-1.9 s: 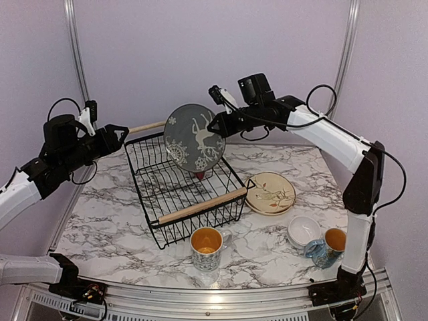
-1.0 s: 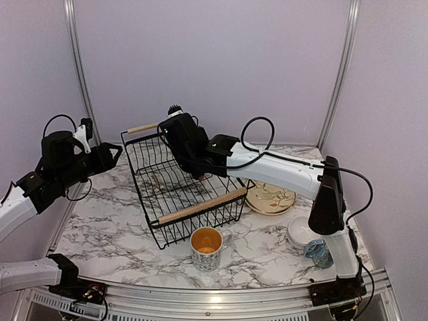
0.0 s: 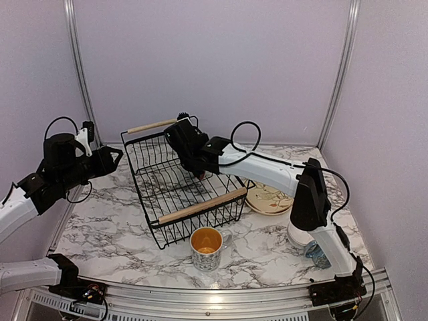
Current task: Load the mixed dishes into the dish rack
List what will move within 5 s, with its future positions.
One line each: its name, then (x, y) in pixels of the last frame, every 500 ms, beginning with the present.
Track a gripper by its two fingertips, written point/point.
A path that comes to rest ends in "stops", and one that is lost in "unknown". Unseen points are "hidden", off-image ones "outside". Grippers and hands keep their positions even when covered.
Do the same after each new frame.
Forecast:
robot's left gripper: (109, 157)/(121, 153) (109, 160)/(122, 157) (110, 162)/(122, 158) (113, 165)/(125, 162) (114, 167)/(127, 164) (112, 164)/(125, 161) (112, 164)/(125, 161) (124, 143)/(136, 141) (176, 145)/(190, 147) (189, 153)/(204, 155) (192, 159)/(207, 162)
robot's right gripper: (197, 142)/(199, 141) (195, 148)/(197, 147) (195, 150)/(196, 150) (194, 152)/(196, 152) (191, 145)/(198, 143) (186, 146)/(199, 142) (180, 128)/(202, 123) (198, 120)/(221, 111) (290, 138)/(302, 138) (288, 172)/(295, 173) (285, 180)/(290, 181)

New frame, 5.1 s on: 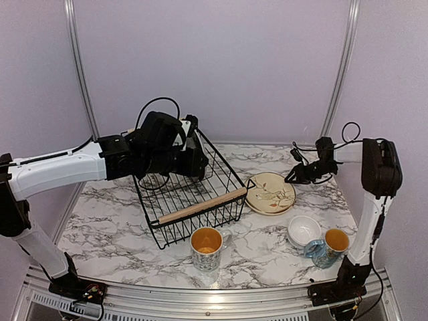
beige bird-patterned plate: (270, 192) (270, 192) (273, 189) (291, 182) (299, 181) (295, 183) (295, 184) (302, 179) (318, 172) (326, 169) (321, 175)
plain yellow plate: (269, 196) (269, 196) (270, 196) (277, 192) (285, 189) (285, 191) (286, 192) (286, 192) (286, 192) (285, 192) (281, 192)
robot's left gripper: (192, 160)/(207, 162) (192, 160)/(207, 163) (191, 163)/(206, 166) (190, 165)/(205, 169) (189, 170)/(204, 173) (188, 171)/(204, 175) (189, 171)/(204, 175) (189, 171)/(205, 175) (191, 172)/(206, 176) (192, 173)/(207, 177) (192, 175)/(207, 179)
robot's right gripper: (285, 181)/(289, 182) (286, 182)/(287, 182) (290, 174)/(290, 174) (314, 171)/(314, 171) (320, 175)/(320, 175) (313, 178)/(316, 180) (311, 179)/(311, 180) (317, 164)/(318, 164) (338, 168)/(338, 169) (349, 165)/(349, 165) (344, 174)/(345, 174)

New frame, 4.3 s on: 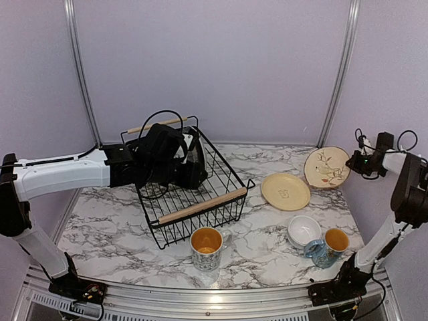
beige bird-patterned plate: (327, 167) (322, 173) (318, 179) (314, 183) (312, 185) stops
plain yellow plate: (286, 192) (282, 192) (279, 191) (274, 193) (269, 195) (269, 195) (269, 195) (267, 194) (268, 181) (272, 160) (271, 147)
robot's left gripper: (192, 173)/(207, 176) (192, 175)/(207, 179) (192, 177)/(207, 181) (192, 180)/(207, 184) (194, 179)/(209, 183) (194, 179)/(209, 184) (193, 179)/(207, 184) (191, 182)/(206, 187) (190, 182)/(205, 186) (223, 175)/(237, 188) (271, 167)/(280, 191)
robot's right gripper: (347, 163)/(347, 163) (347, 171)/(347, 171) (338, 177)/(339, 177) (327, 188)/(331, 191) (325, 169)/(330, 171) (284, 173)/(288, 172) (274, 181)/(279, 180) (275, 185)/(279, 184) (278, 180)/(279, 180) (294, 142)/(294, 142) (290, 129)/(291, 129)

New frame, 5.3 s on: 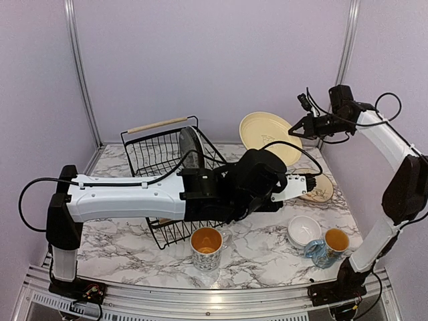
plain yellow plate: (271, 139) (273, 144) (274, 149) (271, 155) (280, 152) (280, 156) (278, 158) (277, 161) (270, 152) (238, 111) (179, 113)
robot's left gripper: (275, 168)/(278, 190) (272, 173)/(273, 189) (269, 179)/(269, 185) (271, 179)/(271, 180) (276, 181)/(278, 196) (291, 155)/(300, 184) (289, 182)/(292, 202) (280, 186)/(281, 195) (279, 194)/(279, 196) (257, 124)/(259, 125) (178, 103)/(179, 102)
robot's right gripper: (289, 133)/(290, 133) (292, 136)/(292, 136) (291, 141)/(291, 141) (289, 152)/(291, 152) (293, 146)/(294, 146) (297, 147)/(297, 147) (296, 148)/(296, 148) (295, 150)/(296, 150) (294, 147)/(297, 147) (311, 141)/(316, 141) (302, 174)/(307, 171)

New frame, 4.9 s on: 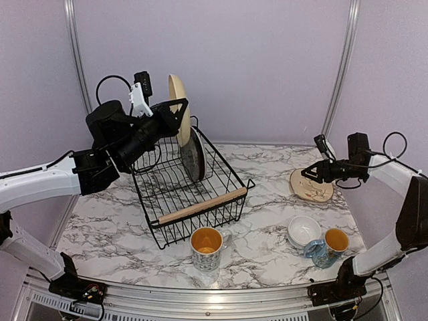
plain yellow plate: (179, 110) (176, 127) (175, 141) (181, 151) (183, 155) (182, 154) stops
robot's left gripper: (184, 102)/(185, 101) (157, 114)/(158, 113) (175, 123)/(176, 122) (180, 134)/(180, 134) (181, 139)/(181, 138) (178, 136)/(179, 135) (178, 137)/(180, 134) (175, 141)/(180, 135) (167, 142)/(175, 134) (160, 124)/(169, 117) (167, 138)/(177, 139)
robot's right gripper: (302, 173)/(307, 171) (301, 175)/(306, 171) (299, 178)/(304, 175) (294, 182)/(299, 179) (292, 183)/(297, 180) (291, 184)/(296, 180) (289, 187)/(294, 183) (288, 188)/(293, 184) (288, 188)/(293, 184) (291, 183)/(297, 179) (312, 175)/(321, 174)

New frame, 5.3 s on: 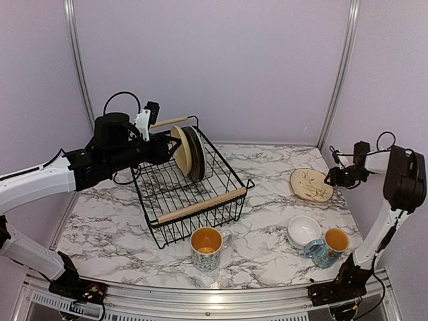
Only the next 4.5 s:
beige bird-patterned plate: (312, 185) (311, 185) (309, 185) (304, 184) (307, 177) (310, 173) (306, 176) (304, 177) (301, 178) (301, 177)
robot's left gripper: (169, 141)/(180, 142) (173, 143)/(185, 145) (177, 144)/(188, 146) (182, 142)/(194, 144) (211, 135)/(226, 144) (276, 197)/(283, 219) (299, 207)/(297, 226) (295, 196)/(292, 211) (295, 198)/(294, 200) (297, 199)/(297, 200)
robot's right gripper: (325, 181)/(334, 182) (326, 189)/(334, 192) (324, 188)/(327, 190) (322, 186)/(322, 187) (328, 173)/(328, 173) (329, 174)/(329, 174) (326, 176)/(326, 177) (325, 175)/(325, 175) (322, 175)/(322, 175) (328, 159)/(327, 164)

